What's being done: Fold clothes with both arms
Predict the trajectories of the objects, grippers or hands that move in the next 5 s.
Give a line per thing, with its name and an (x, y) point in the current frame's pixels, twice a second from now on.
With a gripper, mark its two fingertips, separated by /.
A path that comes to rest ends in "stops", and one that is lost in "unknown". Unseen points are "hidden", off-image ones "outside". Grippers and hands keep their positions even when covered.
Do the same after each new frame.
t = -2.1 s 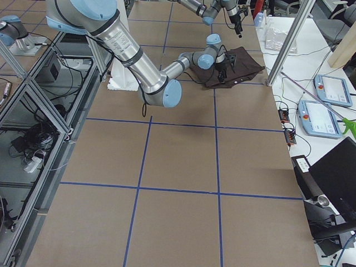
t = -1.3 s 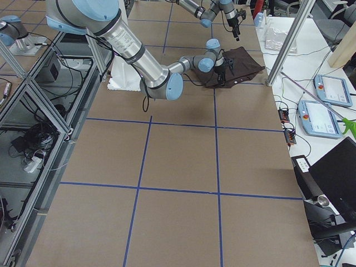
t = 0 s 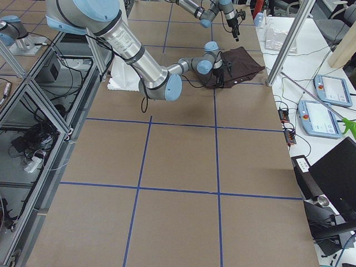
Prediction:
dark brown shirt: (228, 68) (226, 69) (217, 75) (212, 78) (209, 81) (205, 83) stops
robot's right gripper: (223, 86)/(222, 87) (219, 85)/(218, 85) (198, 89)/(198, 89) (186, 94)/(186, 94) (184, 88)/(183, 94) (176, 81)/(179, 90) (172, 85)/(175, 89) (170, 86)/(173, 89) (170, 87)/(171, 89) (172, 87)/(172, 87) (171, 97)/(171, 97)

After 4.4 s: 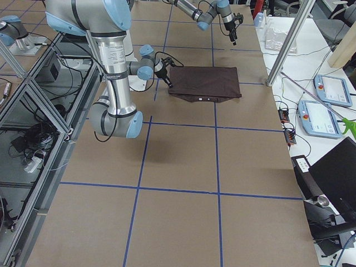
robot's left gripper: (236, 40)/(234, 46) (236, 40)/(234, 46) (235, 41)/(234, 46) (234, 42)/(232, 47) (210, 50)/(210, 53) (182, 57)/(183, 59) (170, 68)/(172, 70) (169, 70)/(171, 71) (169, 71)/(170, 72) (167, 71)/(168, 73) (167, 72)/(167, 73)
robot's right gripper: (172, 87)/(172, 87) (171, 95)/(171, 95) (168, 100)/(169, 100) (171, 87)/(172, 94) (179, 78)/(179, 90) (182, 76)/(181, 89) stops

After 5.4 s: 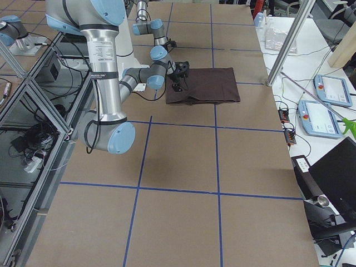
dark brown shirt: (202, 86) (201, 85) (200, 84) (200, 84) (200, 84) (200, 84) (200, 84) (200, 84) (200, 83) (199, 81) (189, 78)
robot's left gripper: (168, 71)/(168, 71) (168, 67)/(168, 67) (167, 67)/(167, 67) (167, 67)/(167, 67) (167, 67)/(167, 67) (167, 67)/(167, 67) (167, 67)/(167, 67) (167, 67)/(167, 67) (167, 67)/(167, 67) (165, 61)/(165, 61) (160, 45)/(160, 45)
robot's right gripper: (183, 78)/(181, 91) (175, 80)/(170, 91) (169, 83)/(163, 90) (173, 87)/(166, 93) (172, 89)/(166, 95) (172, 90)/(166, 95) (171, 90)/(165, 96) (169, 92)/(167, 94) (171, 91)/(171, 91) (171, 81)/(171, 81) (161, 70)/(160, 70)

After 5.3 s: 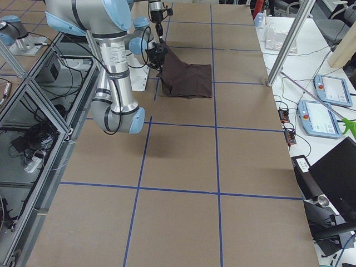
dark brown shirt: (183, 77) (188, 78) (192, 78) (194, 78) (195, 79) (195, 80) (196, 80) (196, 80) (199, 82) (202, 84) (204, 86)
robot's left gripper: (161, 44)/(161, 44) (181, 47)/(181, 47) (197, 51)/(197, 51) (204, 60)/(204, 60) (206, 63)/(206, 63) (206, 59)/(207, 62) (207, 51)/(207, 57) (207, 51)/(207, 56) (207, 51)/(207, 56) (207, 55)/(207, 61) (209, 64)/(210, 70)
robot's right gripper: (162, 72)/(161, 72) (177, 73)/(176, 73) (194, 75)/(194, 75) (203, 81)/(203, 81) (204, 84)/(204, 84) (208, 79)/(203, 84) (201, 75)/(197, 84) (203, 85)/(202, 92) (215, 93)/(215, 100) (225, 84)/(224, 93) (226, 81)/(225, 90)

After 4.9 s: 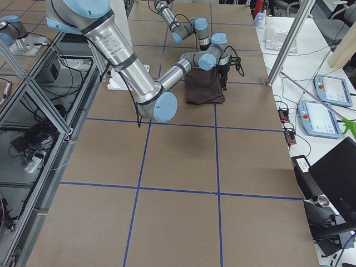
robot's left gripper: (209, 63)/(209, 69) (210, 67)/(211, 73) (216, 64)/(217, 71) (221, 56)/(222, 64) (225, 41)/(223, 48) (219, 15)/(215, 22) outside/(209, 1) outside outside stops
robot's right gripper: (226, 81)/(225, 90) (225, 81)/(224, 91) (225, 82)/(224, 92) (224, 84)/(223, 94) (224, 91)/(225, 102) (217, 113)/(221, 126) (199, 135)/(201, 151) (178, 155)/(177, 172) (168, 163)/(166, 182) (166, 167)/(162, 186) (166, 167)/(163, 186)

